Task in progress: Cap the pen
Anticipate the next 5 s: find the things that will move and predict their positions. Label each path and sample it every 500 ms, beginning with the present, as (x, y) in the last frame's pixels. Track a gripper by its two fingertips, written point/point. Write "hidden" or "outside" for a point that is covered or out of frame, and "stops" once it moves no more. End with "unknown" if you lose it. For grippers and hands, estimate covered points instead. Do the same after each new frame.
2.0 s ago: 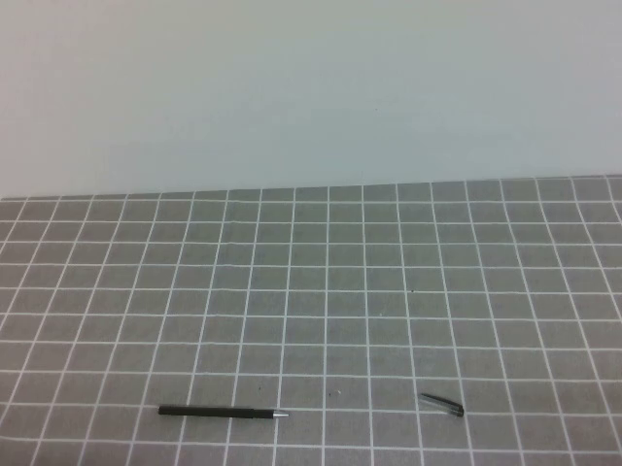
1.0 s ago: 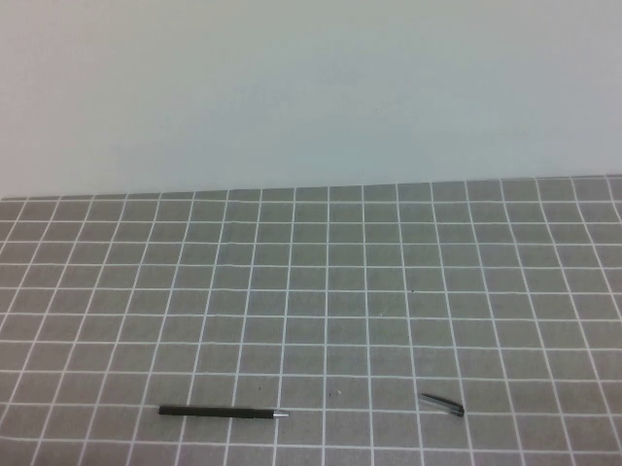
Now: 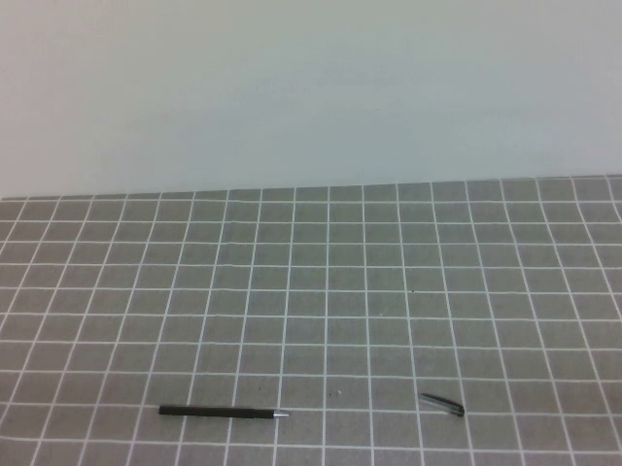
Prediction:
right gripper: outside outside outside outside outside outside (606, 392)/(566, 369) (506, 406)/(505, 380) (460, 413)/(474, 386) (451, 419)/(462, 390) (450, 419)/(455, 394)

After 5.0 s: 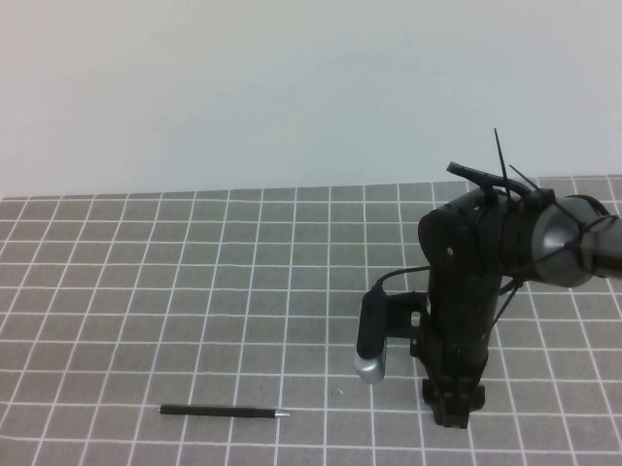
clear pen cap with black clip: hidden hidden hidden hidden (455, 410) (456, 412) (443, 357) (426, 287) (405, 252) (401, 264) (419, 288)
left gripper: outside outside outside outside outside outside outside outside outside (81, 366)/(86, 332) (145, 377)/(138, 330)
right gripper: (450, 419)/(455, 394) (457, 419)/(459, 403) (457, 420)/(460, 409) (460, 420)/(463, 409) (464, 419)/(466, 409) (464, 421)/(466, 410) (452, 366)/(454, 356) (437, 298)/(439, 287) (418, 264)/(421, 253) (414, 274)/(417, 263) (431, 299)/(434, 288)

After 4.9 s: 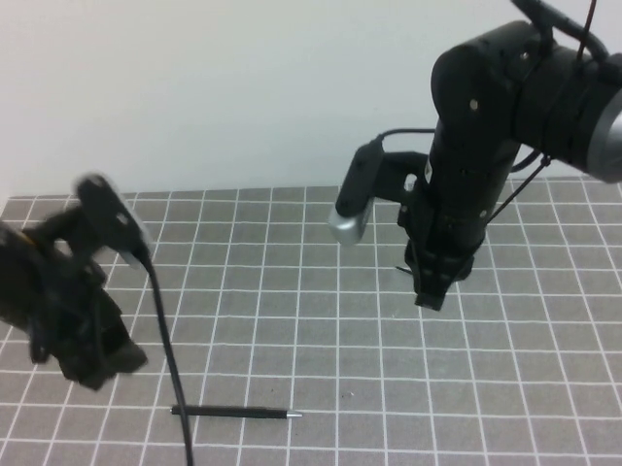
black pen: (235, 413) (235, 413) (235, 413) (235, 412) (235, 411) (235, 411) (235, 405) (230, 375) (202, 326) (184, 338) (198, 364)
clear pen cap with black clip: (416, 278) (427, 326) (422, 351) (417, 354) (417, 354) (417, 354) (417, 354) (413, 349) (396, 334) (368, 382) (345, 409)
left gripper: (139, 363)/(126, 320) (165, 419)/(173, 360) (169, 418)/(180, 363) (177, 420)/(190, 372) (180, 421)/(189, 386) (183, 422)/(187, 400) (183, 416)/(185, 400) (176, 377)/(178, 365) (145, 322)/(147, 312) (122, 329)/(125, 318) (133, 350)/(136, 340)
right gripper: (429, 288)/(431, 278) (437, 337)/(440, 326) (432, 361)/(435, 350) (428, 364)/(430, 353) (427, 364)/(430, 353) (427, 364)/(430, 353) (427, 364)/(430, 353) (425, 360)/(428, 349) (411, 348)/(415, 336) (385, 395)/(390, 383) (362, 421)/(367, 410)

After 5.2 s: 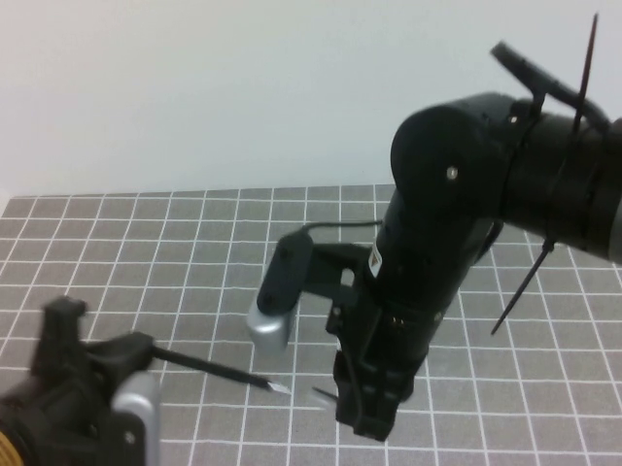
black pen: (211, 368) (224, 382) (226, 386) (226, 386) (227, 385) (234, 388) (242, 396) (242, 397) (246, 398) (250, 399) (247, 390)
clear pen cap with black clip: (338, 403) (337, 404) (337, 426) (337, 429) (337, 429) (337, 432) (337, 437) (337, 439) (335, 439) (332, 439) (325, 427)
left gripper: (145, 352)/(149, 342) (162, 368)/(166, 356) (165, 370)/(169, 358) (165, 370)/(169, 358) (166, 368)/(170, 356) (173, 369)/(178, 357) (183, 373)/(188, 362) (184, 372)/(189, 360) (188, 372)/(194, 360) (193, 372)/(199, 360) (190, 364)/(196, 353)
right gripper: (355, 416)/(360, 404) (353, 416)/(358, 404) (353, 437)/(358, 426) (353, 440)/(358, 429) (353, 441)/(358, 429) (352, 443)/(357, 432) (352, 449)/(357, 437) (352, 451)/(357, 439) (349, 451)/(354, 439) (345, 451)/(350, 439) (338, 438)/(343, 427)

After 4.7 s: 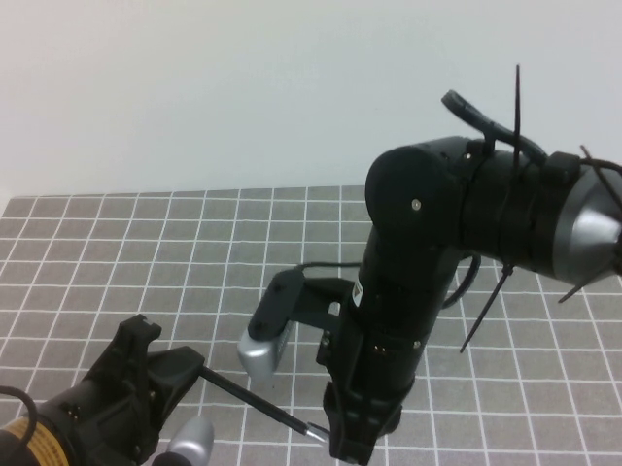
black pen: (252, 399) (244, 384) (245, 383) (251, 383) (259, 379) (267, 363) (344, 316) (401, 295) (411, 324) (416, 332) (418, 335)
clear pen cap with black clip: (330, 439) (321, 418) (311, 412) (317, 409) (316, 404) (324, 392) (381, 357) (417, 343) (425, 369) (430, 375) (434, 375)
left gripper: (195, 372)/(201, 360) (187, 359)/(192, 348) (189, 360)/(194, 349) (195, 363)/(201, 351) (216, 362)/(221, 348) (237, 357)/(226, 319) (181, 366)/(159, 320) (126, 377)/(100, 327) (129, 379)/(111, 326) stops
right gripper: (344, 450)/(349, 439) (334, 430)/(339, 418) (324, 423)/(328, 412) (329, 420)/(334, 408) (327, 416)/(332, 404) (332, 404)/(338, 393) (384, 369)/(393, 363) (416, 356)/(429, 354) (423, 382)/(436, 380) (426, 390)/(440, 387) (426, 367)/(458, 362)

